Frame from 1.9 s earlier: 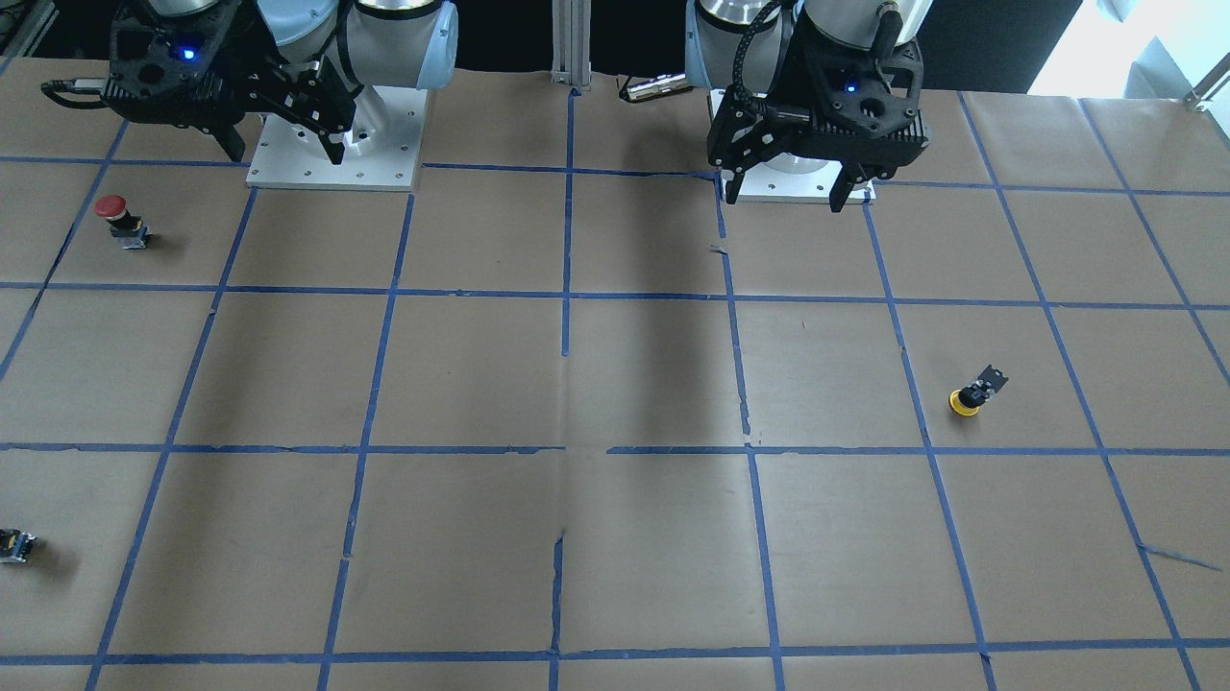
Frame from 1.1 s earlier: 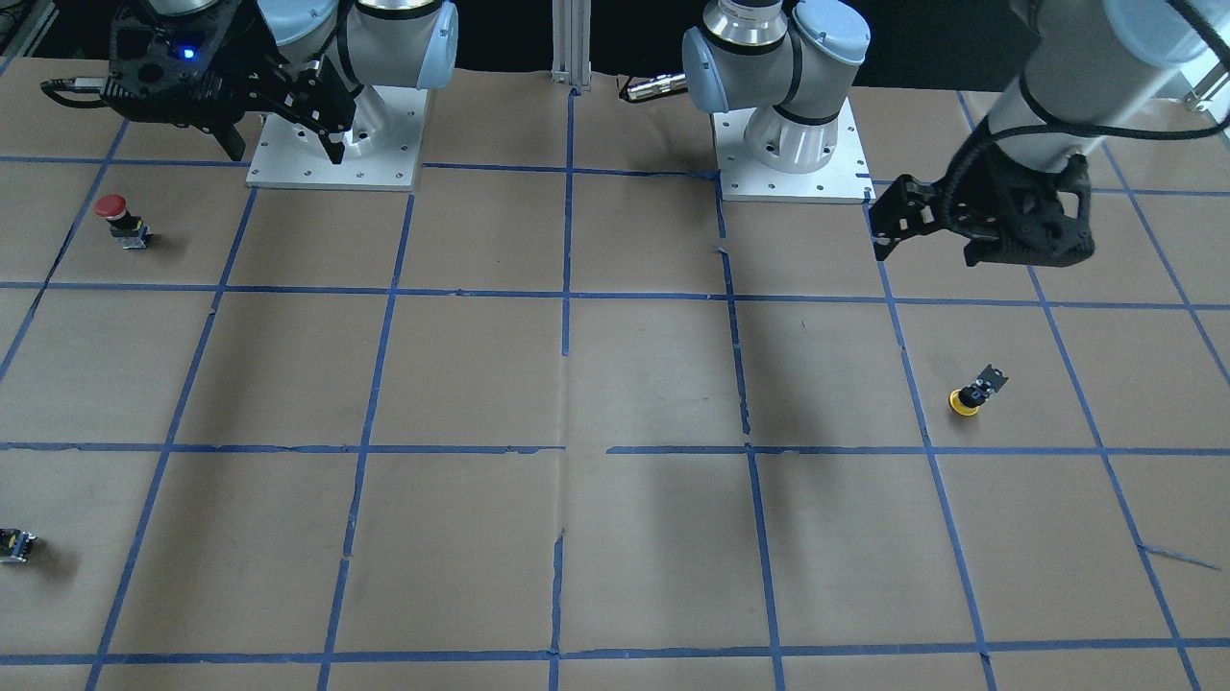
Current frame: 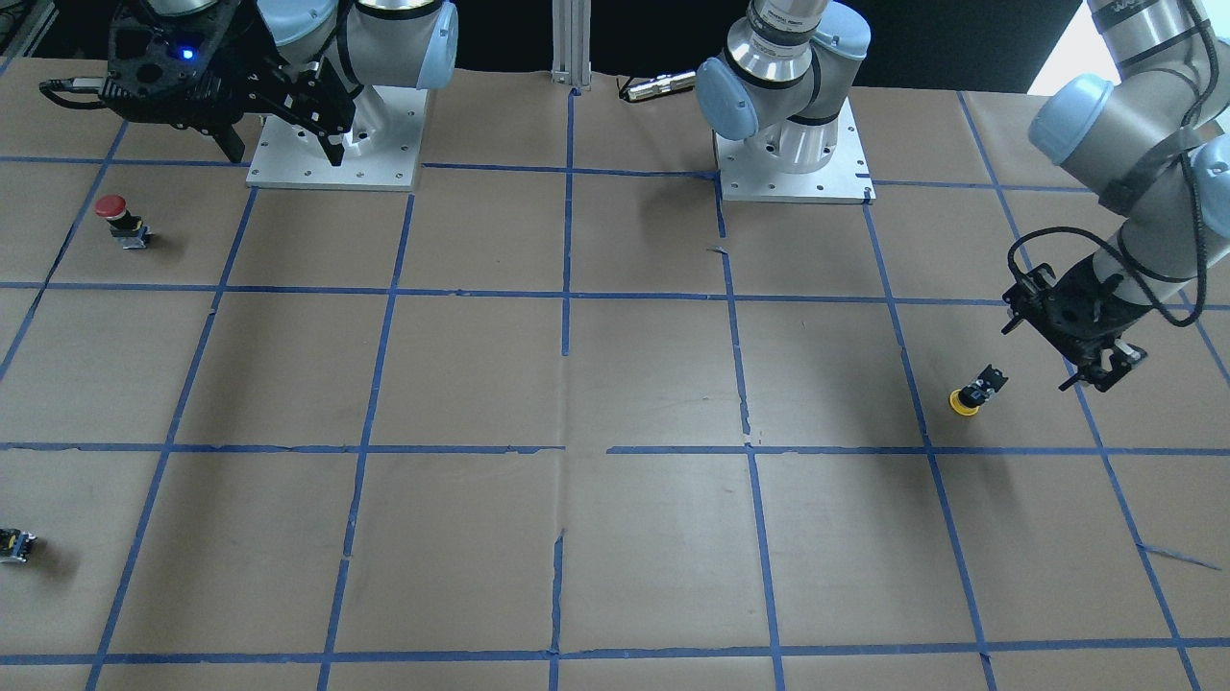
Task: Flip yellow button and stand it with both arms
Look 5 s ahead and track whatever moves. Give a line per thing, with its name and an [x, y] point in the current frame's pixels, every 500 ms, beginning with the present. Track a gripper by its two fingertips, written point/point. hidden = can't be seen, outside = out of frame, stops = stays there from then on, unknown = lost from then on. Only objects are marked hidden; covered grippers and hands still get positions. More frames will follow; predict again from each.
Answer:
yellow push button: [976, 392] [976, 392] [976, 392] [976, 392] [976, 392] [976, 392] [928, 402] [810, 390] [677, 348] [570, 279] [496, 212]
robot's left gripper: [1059, 383]/[1005, 332] [1003, 405]/[959, 355] [1004, 411]/[961, 362] [1015, 403]/[970, 360] [1013, 400]/[970, 359] [997, 394]/[973, 371] [955, 401]/[938, 383] [841, 401]/[827, 378] [706, 370]/[700, 342] [568, 283]/[571, 250] [509, 227]/[517, 191]
robot's right gripper: [333, 154]/[243, 154] [333, 155]/[242, 155] [332, 156]/[241, 155] [333, 159]/[243, 158] [336, 161]/[247, 160] [336, 162]/[247, 161] [336, 162]/[247, 161] [336, 166]/[248, 163] [353, 183]/[279, 170] [378, 187]/[331, 176] [360, 191]/[340, 178]

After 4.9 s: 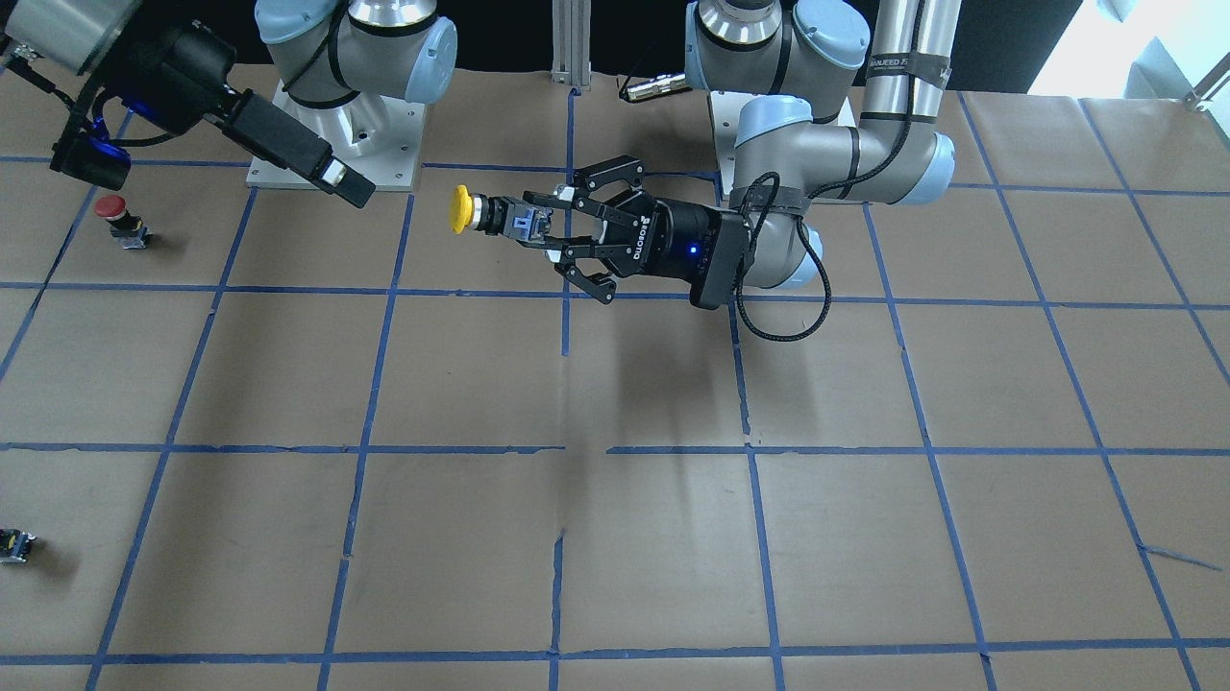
yellow push button: [502, 217] [480, 199] [459, 181] [442, 167] [439, 167] [437, 167] [358, 205] [250, 257] [163, 307] [76, 357] [48, 376]
robot's left gripper: [519, 235]/[526, 200] [478, 202]/[487, 166] [462, 189]/[472, 152] [459, 188]/[469, 151] [460, 187]/[470, 150] [459, 196]/[477, 134] [474, 212]/[491, 111] [534, 261]/[506, 163] [605, 289]/[534, 217] [777, 261]/[689, 244] [850, 236]/[758, 231]
robot's right gripper: [367, 189]/[339, 178] [371, 198]/[358, 183] [407, 190]/[384, 179] [404, 166]/[383, 159] [410, 161]/[395, 157] [408, 162]/[397, 159] [336, 190]/[327, 187] [235, 254]/[211, 251] [146, 314]/[109, 317] [77, 366]/[37, 372] [60, 382]/[21, 387]

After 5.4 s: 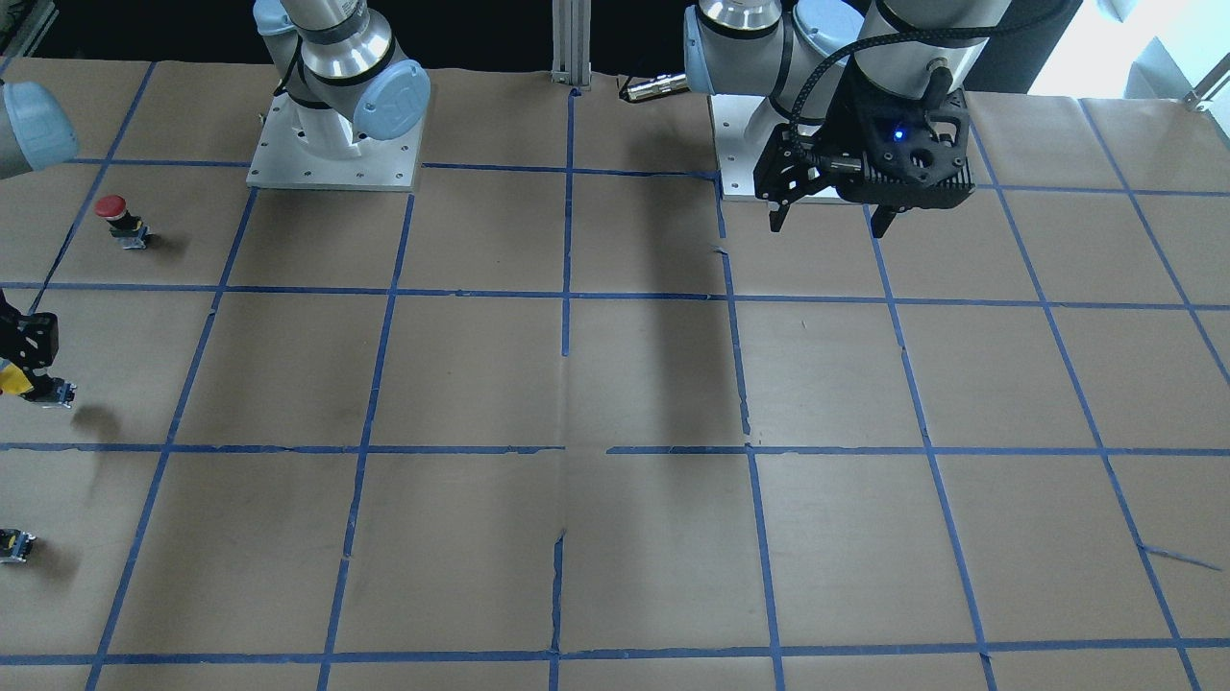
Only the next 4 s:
yellow push button: [37, 386] [56, 380] [66, 377] [70, 375] stops
robot's left gripper: [870, 232]/[778, 226] [873, 233]/[781, 227] [875, 234]/[782, 228] [877, 235]/[785, 227] [884, 235]/[791, 228] [897, 235]/[804, 230] [892, 234]/[799, 228] [881, 235]/[790, 235] [880, 231]/[790, 232]
robot's right gripper: [52, 388]/[14, 391] [74, 379]/[38, 383] [79, 374]/[42, 378] [90, 352]/[10, 357] [79, 329]/[0, 326] [125, 285]/[39, 277] [254, 183]/[158, 178] [303, 178]/[211, 171] [325, 183]/[234, 177]

